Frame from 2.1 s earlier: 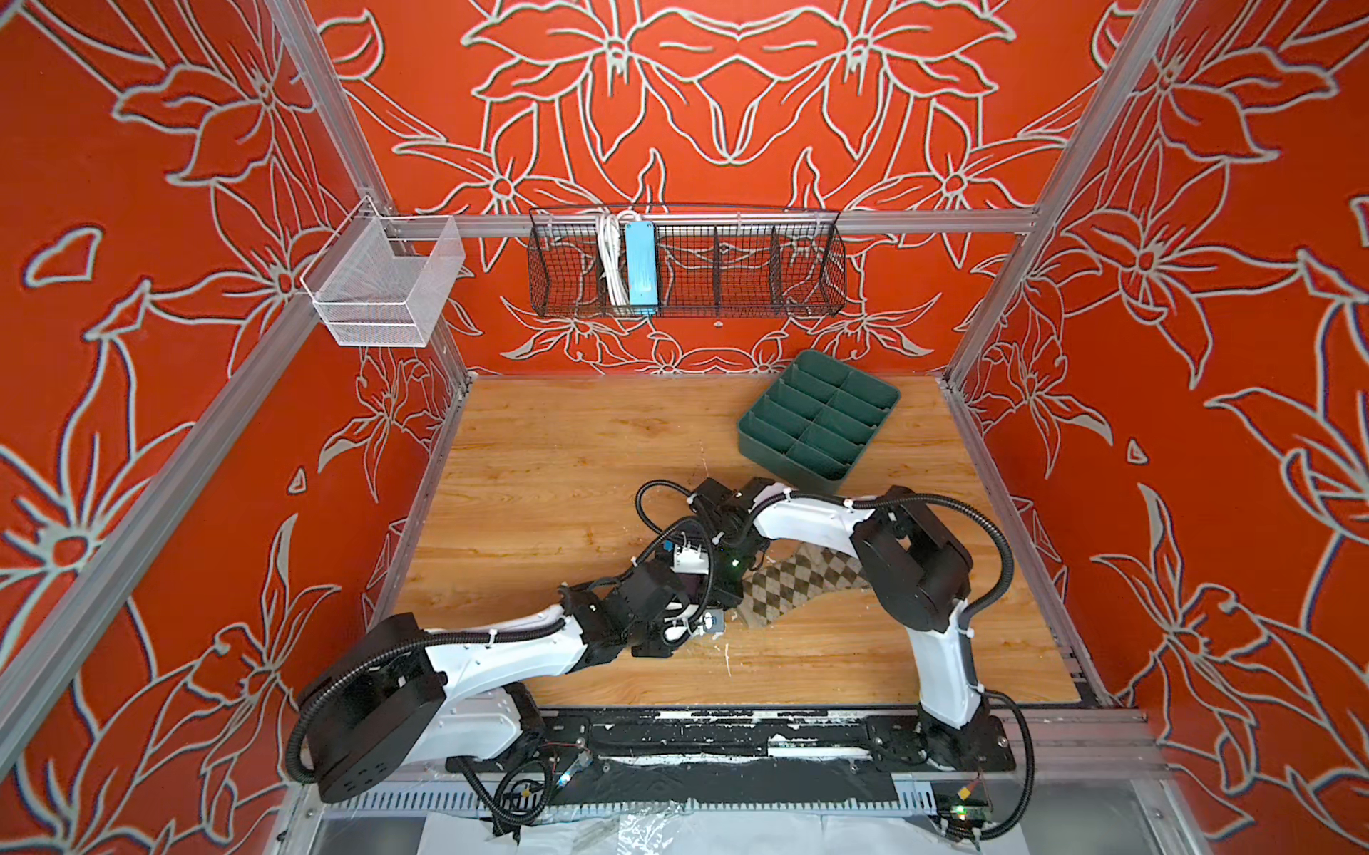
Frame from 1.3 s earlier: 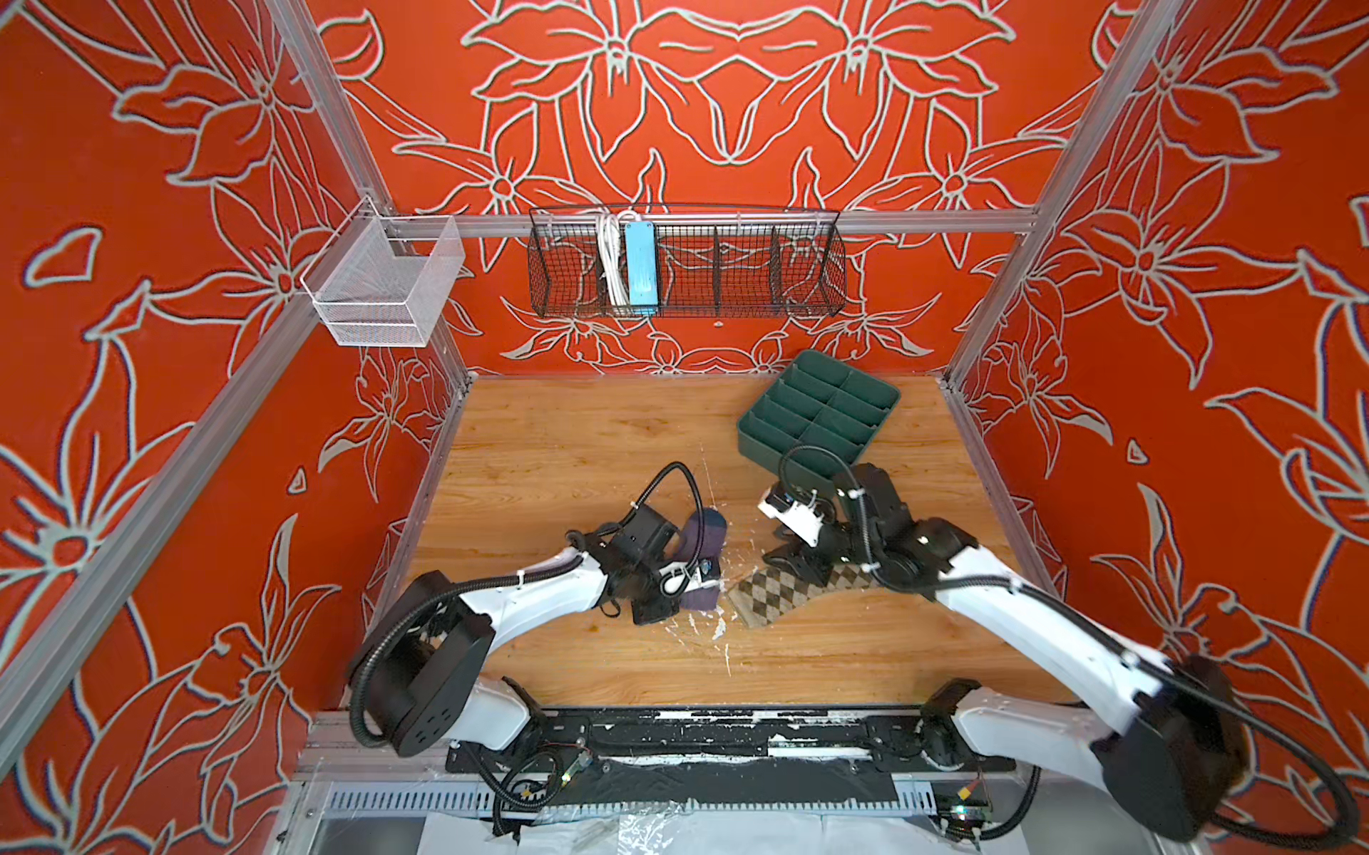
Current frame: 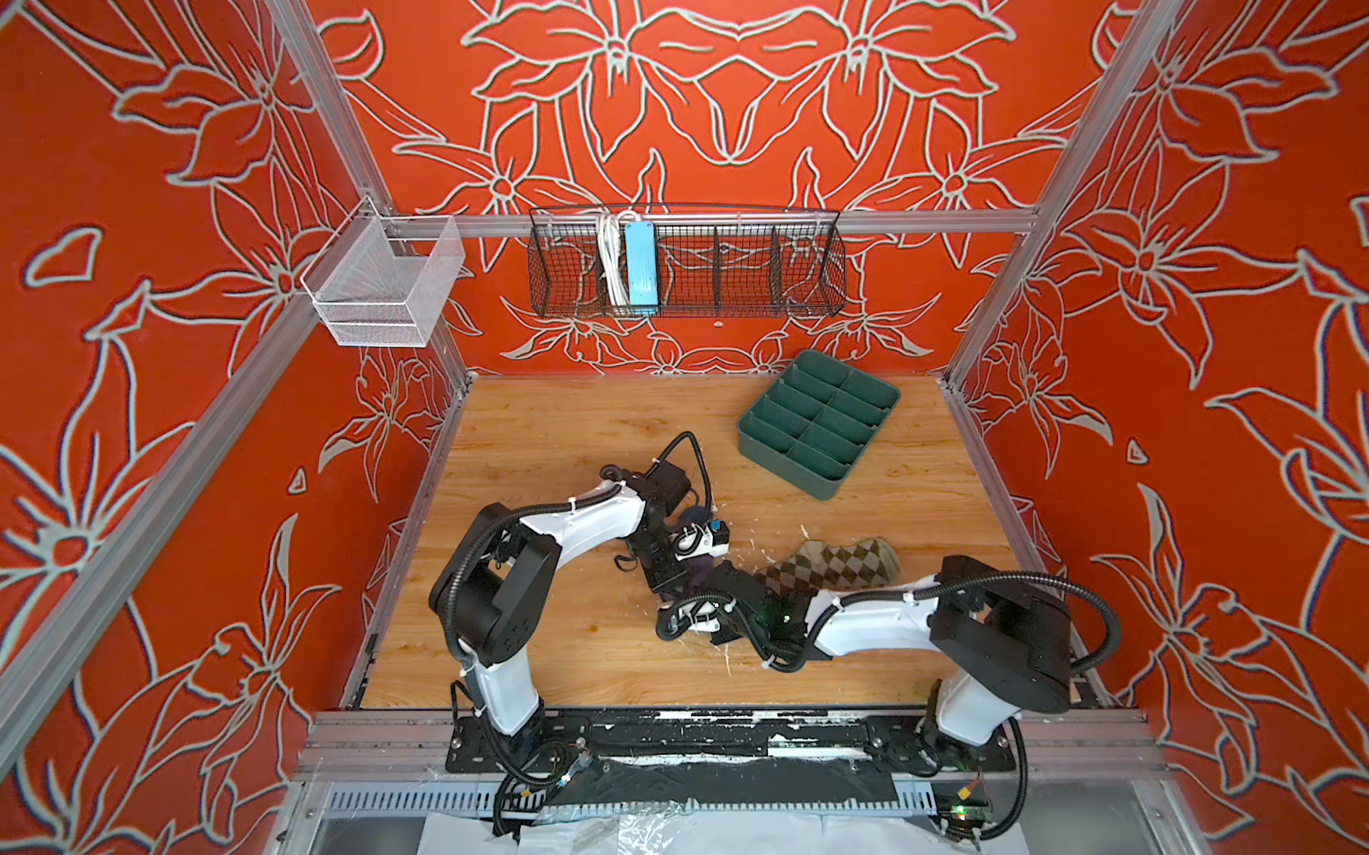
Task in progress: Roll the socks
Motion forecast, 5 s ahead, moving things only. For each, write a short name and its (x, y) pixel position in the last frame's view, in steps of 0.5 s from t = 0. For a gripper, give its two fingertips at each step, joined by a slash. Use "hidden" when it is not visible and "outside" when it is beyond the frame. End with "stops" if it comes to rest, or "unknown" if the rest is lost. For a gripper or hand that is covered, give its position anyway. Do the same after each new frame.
robot's left gripper: (684, 593)/(685, 597) (663, 548)/(672, 576) (610, 499)/(648, 548) (670, 585)/(676, 640) (689, 583)/(691, 608) (695, 591)/(696, 593) (685, 580)/(686, 583) (685, 571)/(686, 573) (690, 571)/(691, 573) (686, 567)/(692, 577) (614, 514)/(646, 546)
robot's right gripper: (697, 596)/(696, 588) (707, 596)/(706, 592) (709, 597)/(708, 593) (705, 597)/(705, 592) (704, 598)/(704, 594) (707, 593)/(707, 585) (735, 564)/(739, 545) (774, 592)/(781, 557) (716, 588)/(713, 551) (702, 575)/(701, 565) (713, 601)/(712, 593)

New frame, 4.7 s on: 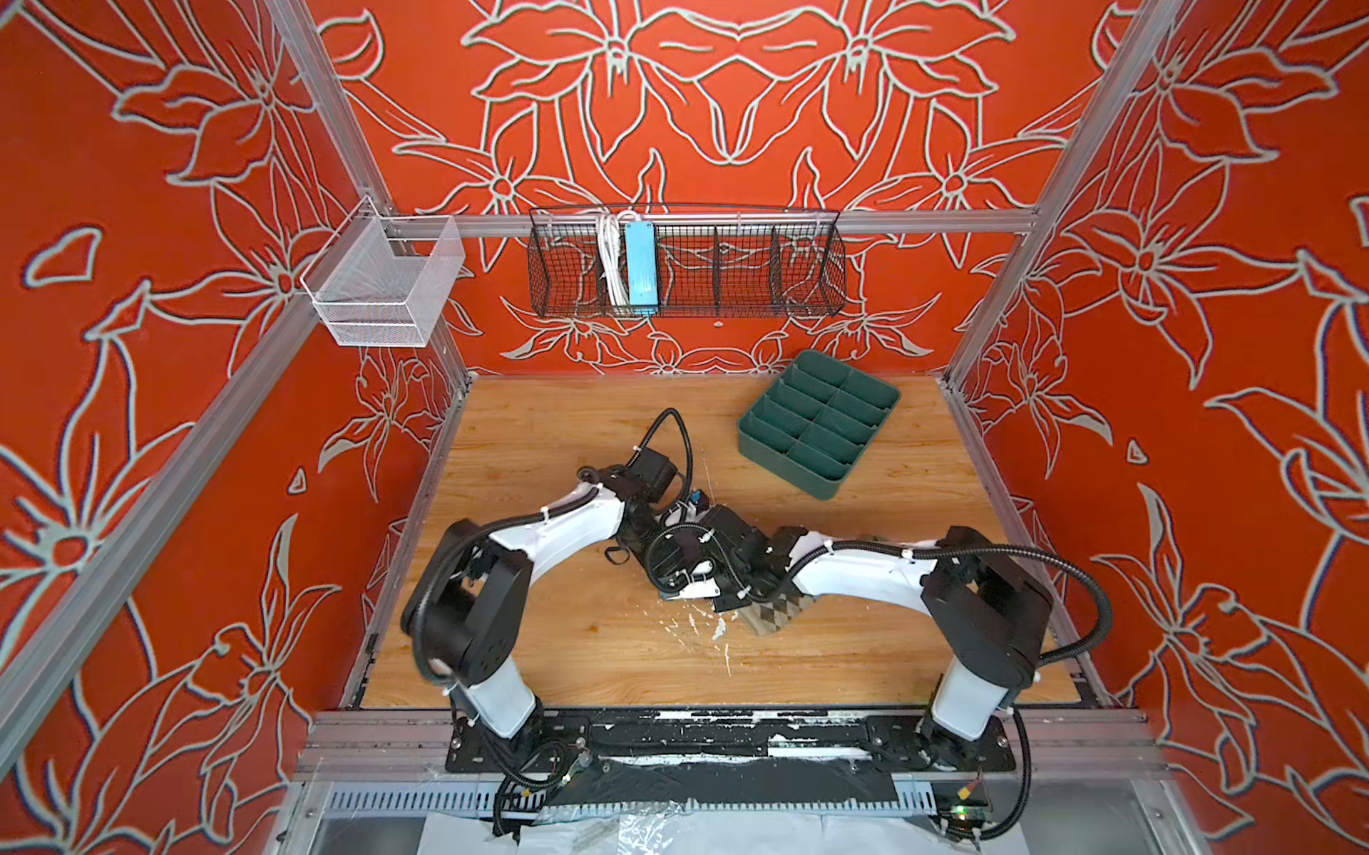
purple sock: (689, 566) (693, 592) (699, 587) (703, 583) (708, 579) (732, 575) (732, 581) (712, 581) (698, 585) stops
robot's left gripper: (661, 548)/(679, 573) (584, 502)/(623, 532) (659, 579)/(669, 632) (688, 593)/(687, 634) (700, 592)/(700, 601) (708, 585)/(709, 591) (711, 578)/(712, 583) (693, 578)/(694, 583) (671, 585)/(673, 591) (676, 587)/(678, 593) (681, 592)/(685, 597)
robot's right gripper: (702, 586)/(701, 578) (710, 607)/(709, 600) (710, 602)/(710, 595) (718, 606)/(718, 600) (723, 611)/(723, 604) (741, 565)/(745, 549) (798, 520)/(816, 498) (780, 539)/(794, 529) (725, 540)/(738, 530) (794, 509)/(813, 489) (742, 635)/(738, 596)

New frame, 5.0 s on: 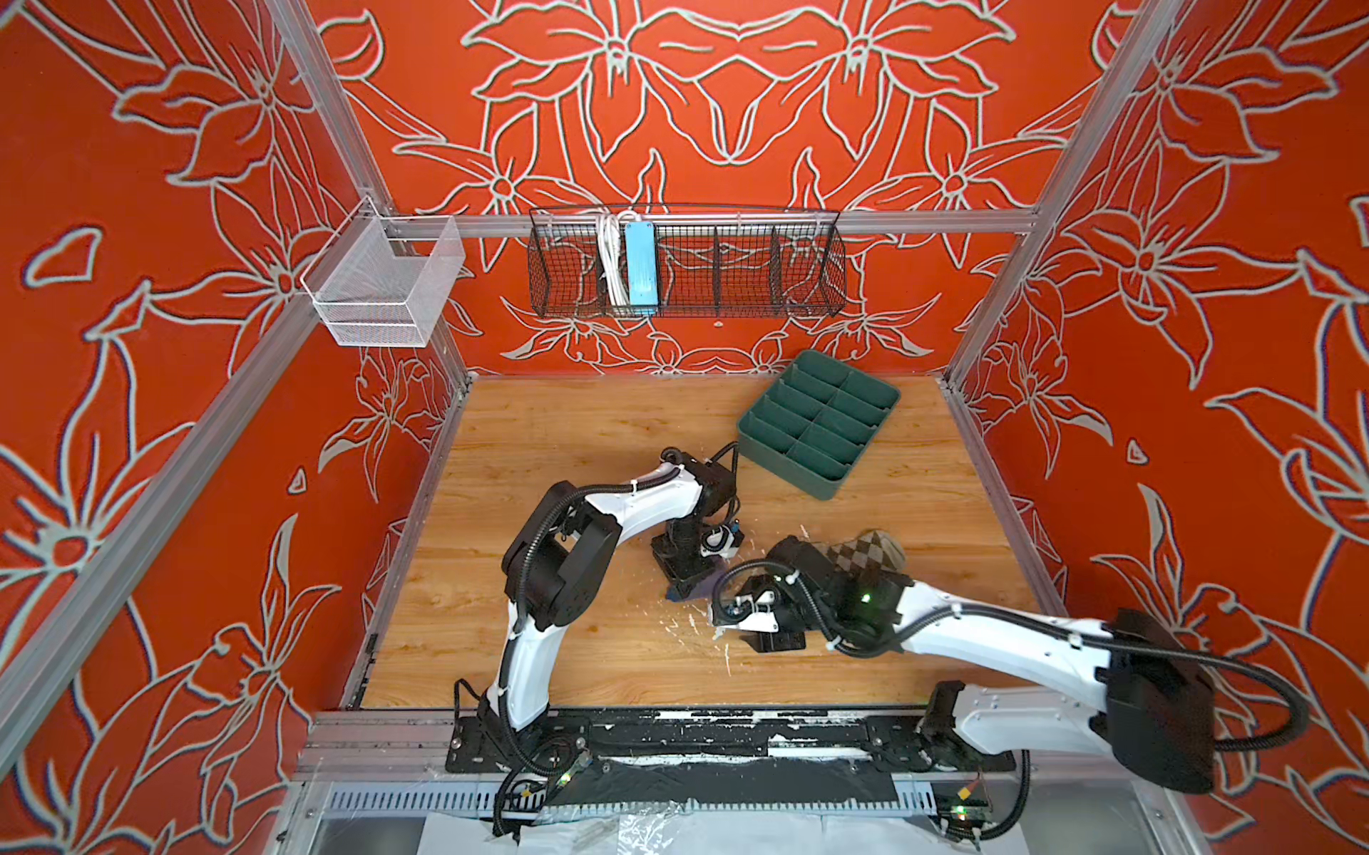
robot's left gripper: (681, 592)/(685, 597) (681, 592)/(686, 598) (673, 573)/(687, 596) (620, 508)/(651, 537) (642, 546)/(660, 589) (693, 575)/(691, 617) (700, 573)/(700, 582) (690, 583)/(691, 591) (696, 579)/(698, 586) stops
robot's right gripper: (742, 635)/(738, 596) (712, 604)/(710, 576) (703, 599)/(702, 593) (707, 594)/(707, 589) (706, 581)/(706, 577) (706, 580)/(707, 577) (714, 581)/(715, 578) (737, 528)/(743, 515) (781, 505)/(795, 485) (751, 610)/(748, 571) (714, 593)/(712, 565)

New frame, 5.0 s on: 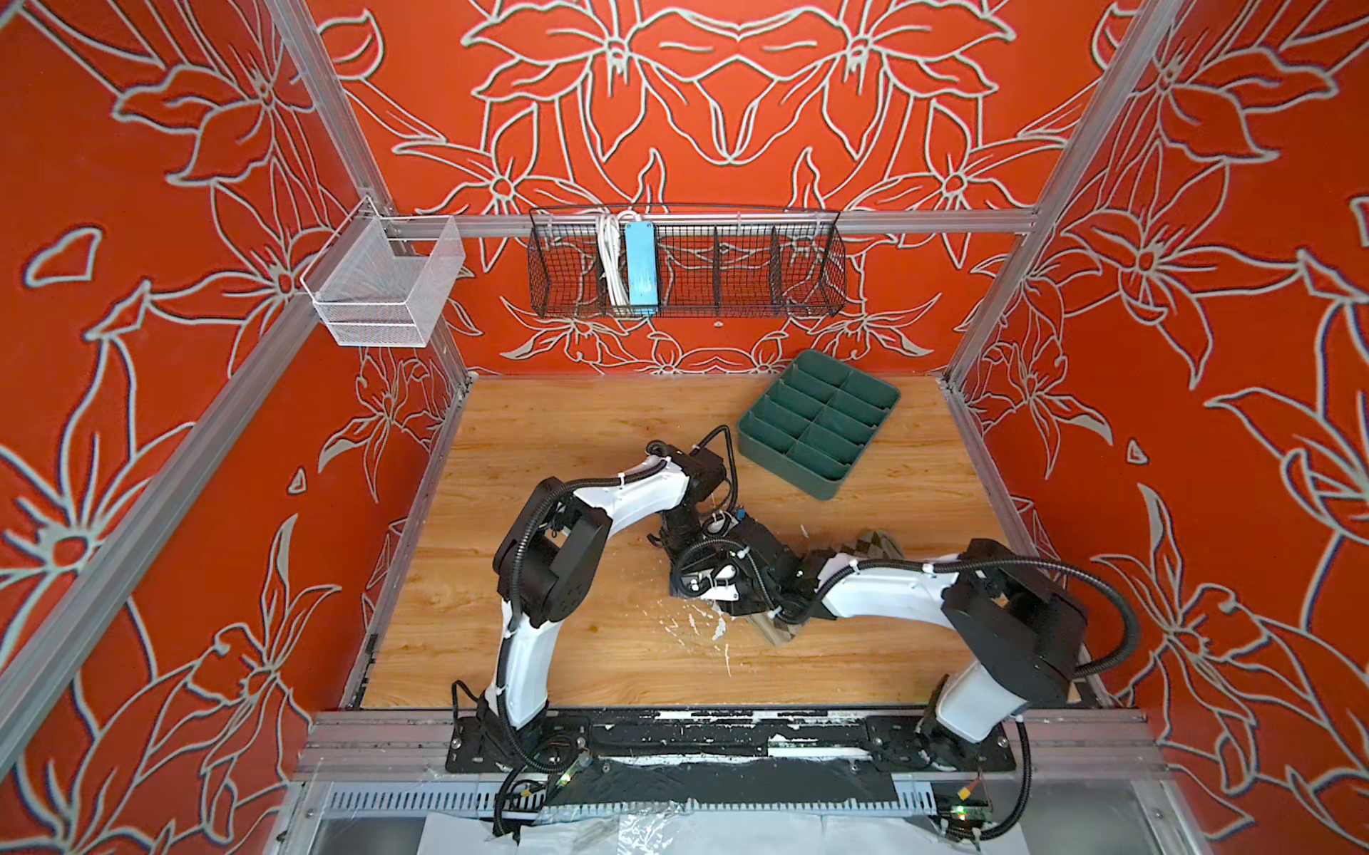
robot's left gripper: (698, 581)/(701, 586) (681, 571)/(692, 590) (645, 536)/(662, 563) (569, 475)/(609, 517) (683, 591)/(676, 641) (685, 584)/(683, 603) (691, 575)/(691, 583) (692, 574)/(695, 582) (700, 586)/(703, 592) stops
robot's right gripper: (714, 593)/(712, 565) (707, 597)/(705, 586) (703, 609)/(700, 599) (702, 611)/(701, 602) (702, 607)/(702, 600) (703, 607)/(703, 601) (735, 563)/(736, 550) (802, 519)/(816, 493) (751, 607)/(748, 573) (715, 587)/(711, 559) (720, 598)/(714, 566)

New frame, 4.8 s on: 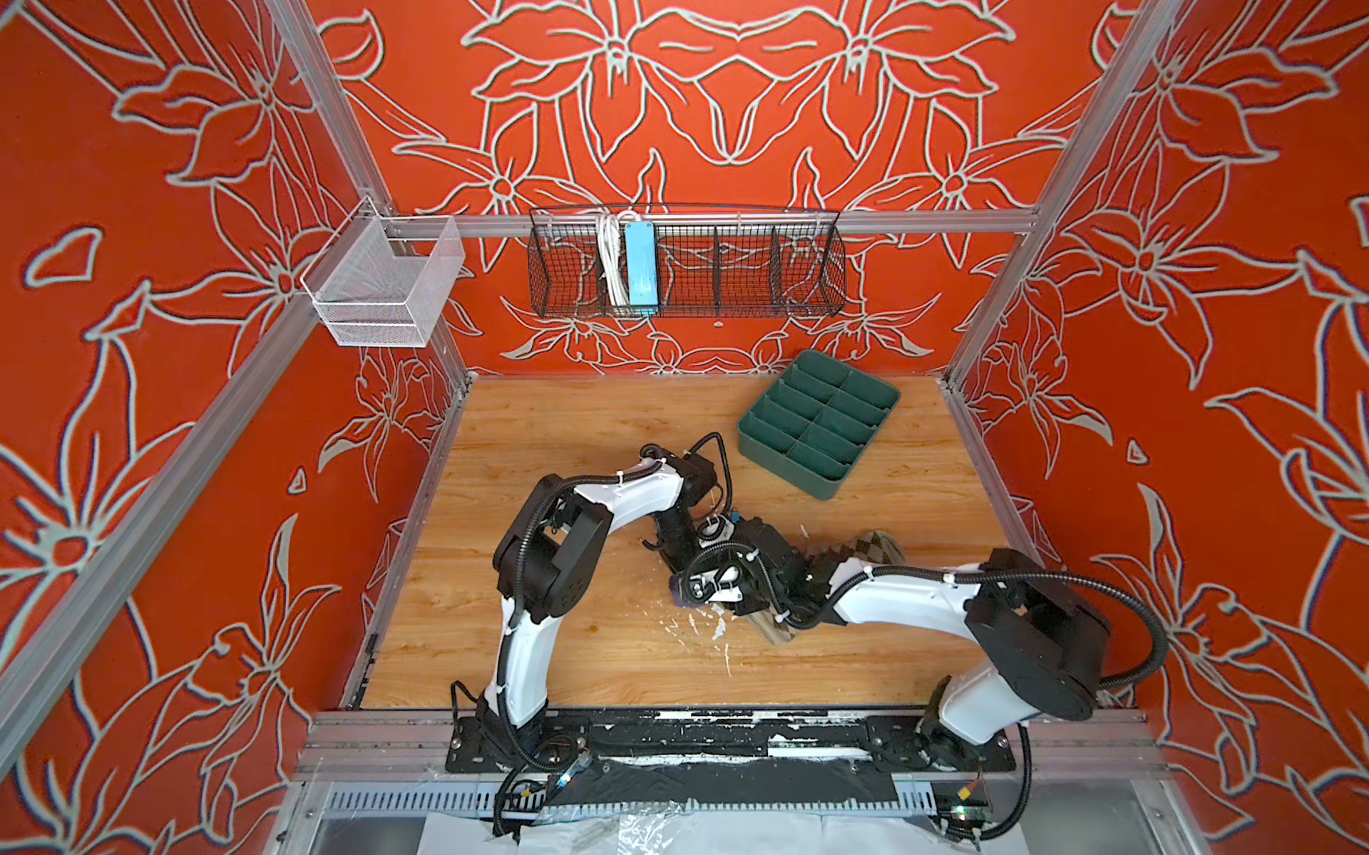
purple sock: (695, 586) (695, 587) (695, 588) (693, 588) (696, 597) (705, 597) (712, 592) hidden hidden (729, 588) (725, 588)
robot's left gripper: (699, 591)/(702, 596) (700, 591)/(703, 596) (700, 592)/(704, 597) (695, 586)/(703, 597) (697, 570)/(705, 587) (615, 502)/(634, 528) (687, 588)/(687, 621) (707, 586)/(707, 614) (694, 591)/(695, 601) stops
robot's right gripper: (714, 589)/(711, 563) (723, 609)/(716, 577) (717, 598)/(714, 572) (713, 592)/(711, 580) (721, 603)/(719, 592) (731, 609)/(730, 599) (728, 602)/(728, 595) (732, 611)/(732, 604) (735, 612)/(734, 605) (743, 578)/(744, 561) (785, 543)/(794, 516)

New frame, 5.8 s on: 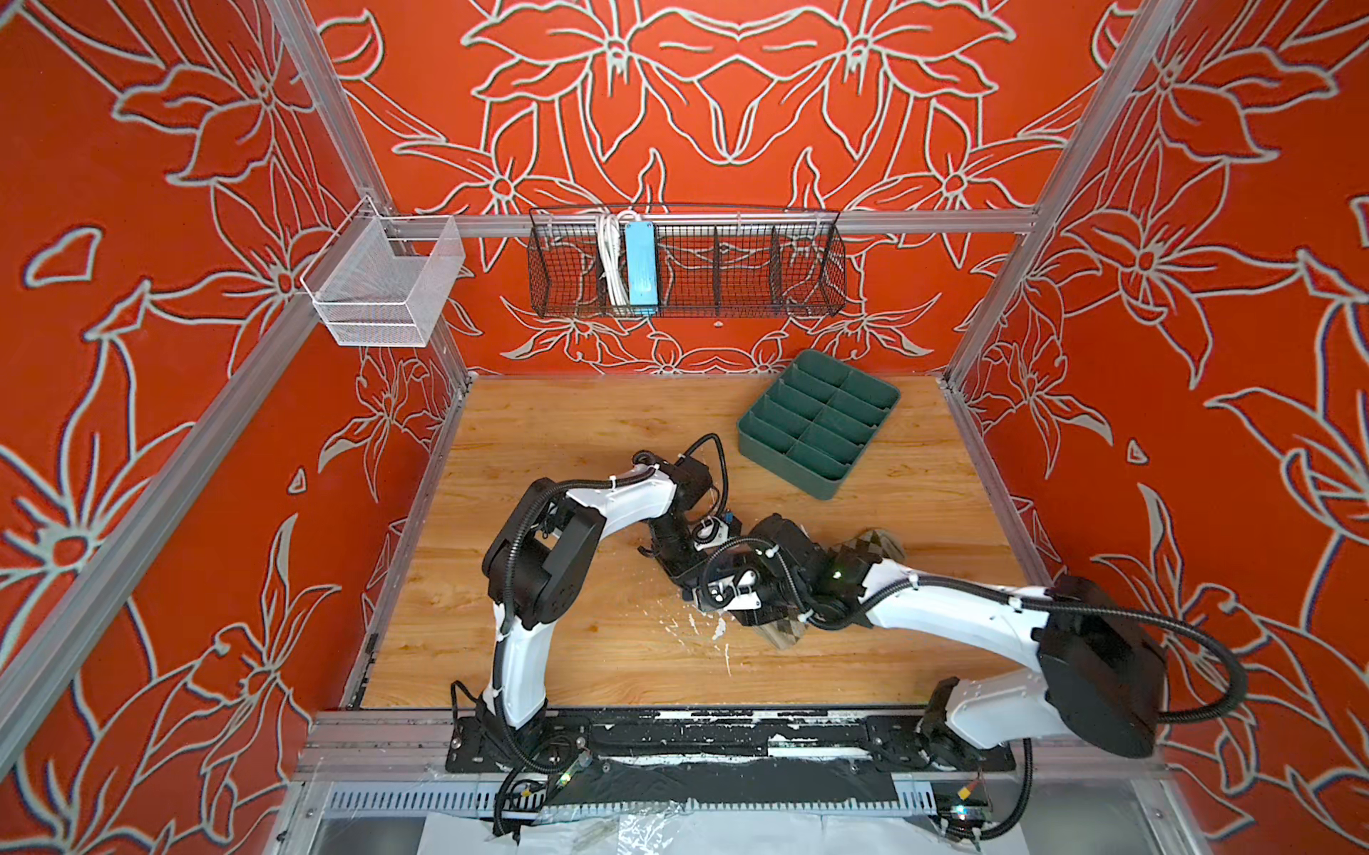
purple sock: (708, 588) (701, 583) (694, 582) (696, 583) (710, 584) hidden hidden hidden hidden hidden (693, 543)
green divided tray: (817, 421) (817, 421) (817, 421) (817, 421) (817, 421) (817, 421) (817, 421) (813, 420) (784, 427) (685, 479) (672, 517)
robot's left gripper: (695, 593)/(697, 596) (695, 595)/(697, 597) (688, 593)/(690, 596) (691, 577)/(700, 591) (678, 543)/(695, 574) (622, 540)/(664, 579) (593, 536)/(645, 556) (600, 535)/(651, 556) (597, 538)/(648, 559) (573, 538)/(628, 555) (544, 540)/(603, 554)
robot's right gripper: (728, 606)/(721, 571) (714, 594)/(708, 561) (706, 583)/(702, 570) (709, 588)/(706, 577) (731, 584)/(730, 573) (760, 477)/(765, 467) (842, 416)/(850, 409) (822, 437)/(828, 430) (788, 438)/(793, 431) (697, 499)/(698, 490) (706, 551)/(704, 542)

